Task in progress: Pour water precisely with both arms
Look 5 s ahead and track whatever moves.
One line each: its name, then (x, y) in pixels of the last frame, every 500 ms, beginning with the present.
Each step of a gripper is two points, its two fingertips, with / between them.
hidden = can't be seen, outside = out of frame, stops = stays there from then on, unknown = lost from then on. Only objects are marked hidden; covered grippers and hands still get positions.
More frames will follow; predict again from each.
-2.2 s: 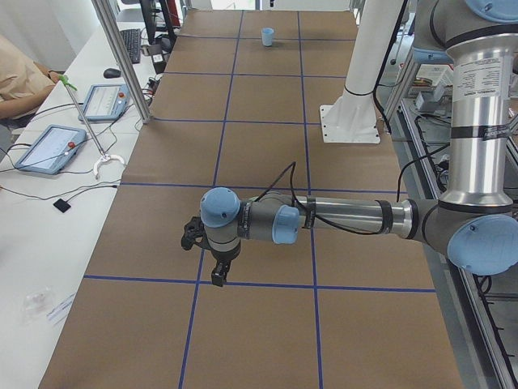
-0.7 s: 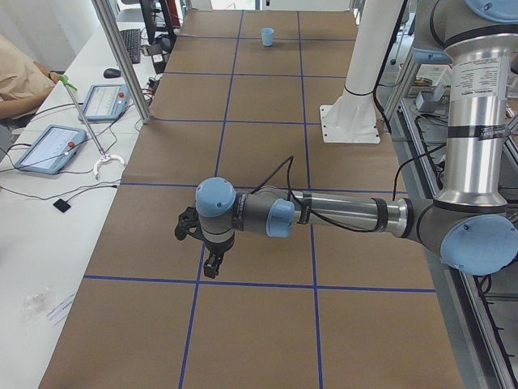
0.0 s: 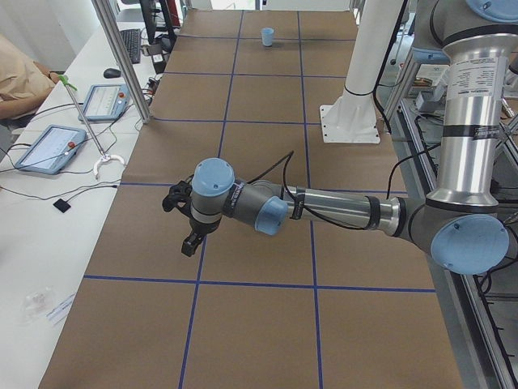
light green bowl: hidden hidden hidden (257, 215) (257, 215) (255, 206) (251, 180) (247, 154) (246, 133) (250, 121) (252, 118)
robot's left gripper: (192, 252)/(209, 228) (195, 241)/(212, 219) (219, 241)/(230, 218) (240, 237)/(246, 215) (250, 232)/(256, 213) (254, 225)/(255, 221) (253, 207)/(253, 207) (243, 170)/(243, 169) (245, 138)/(245, 138) (249, 128)/(249, 127) (251, 129)/(251, 125)

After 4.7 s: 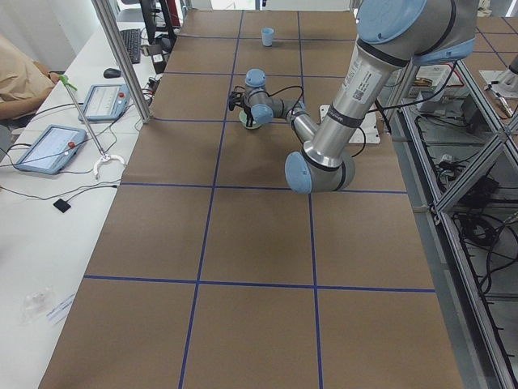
robot's left gripper: (249, 127)/(250, 127) (251, 130)/(252, 122) (248, 123)/(252, 108) (234, 140)/(243, 125) (204, 185)/(219, 169) (190, 221)/(207, 202) (192, 242)/(208, 220) stops
robot's right gripper: (262, 6)/outside (262, 6)/outside (262, 6)/outside (260, 9)/(258, 3) (260, 19)/(260, 14) (260, 28)/(263, 21) (263, 31)/(268, 24) (265, 36)/(271, 29) stops

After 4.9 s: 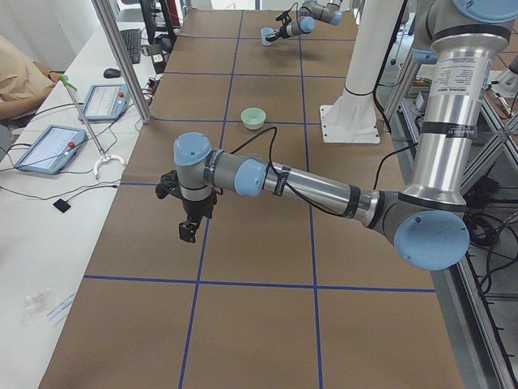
light blue cup: (267, 36) (267, 36) (267, 36) (265, 35) (262, 32) (254, 33) (246, 43) (240, 53) (246, 68) (252, 79) (255, 83)
robot's left gripper: (192, 241)/(208, 219) (194, 243)/(210, 220) (197, 243)/(212, 221) (198, 244)/(213, 222) (199, 245)/(214, 223) (202, 258)/(216, 234) (208, 270)/(220, 244) (213, 275)/(224, 248) stops
robot's right gripper: (265, 39)/(273, 32) (263, 40)/(272, 33) (262, 38)/(271, 31) (260, 35)/(268, 29) (257, 31)/(264, 26) (249, 32)/(255, 26) (238, 41)/(244, 34) (234, 56)/(237, 48) (239, 74)/(238, 65) (253, 86)/(245, 78) (259, 92)/(250, 85)

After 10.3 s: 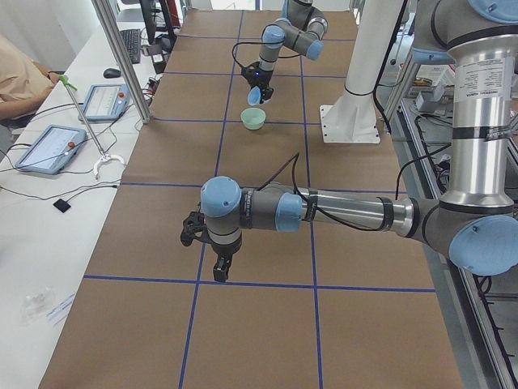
light blue cup: (257, 96) (252, 93) (247, 88) (242, 82) (240, 73) (242, 63) (243, 57) stops
robot's right gripper: (258, 103)/(250, 95) (254, 102)/(247, 94) (247, 93)/(242, 86) (237, 84)/(235, 77) (236, 74)/(236, 67) (240, 61)/(240, 54) (240, 58)/(242, 51) (243, 58)/(244, 51) (242, 56)/(243, 47) (238, 50)/(239, 41) (230, 46)/(231, 37)

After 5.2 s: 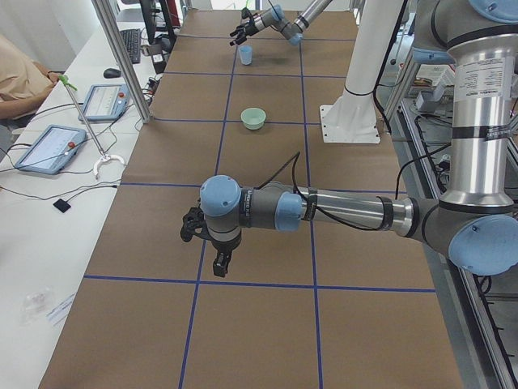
robot's left gripper: (224, 271)/(233, 243) (224, 270)/(233, 242) (218, 262)/(227, 234) (205, 239)/(215, 213) (199, 206)/(208, 183) (206, 175)/(213, 155) (218, 152)/(224, 135) (231, 142)/(238, 126) (252, 133)/(254, 118) (251, 131)/(250, 117) (254, 133)/(253, 122)
robot's right gripper: (228, 44)/(228, 36) (227, 31)/(227, 23) (234, 16)/(232, 8) (244, 6)/outside (254, 6)/outside (250, 1)/outside stops

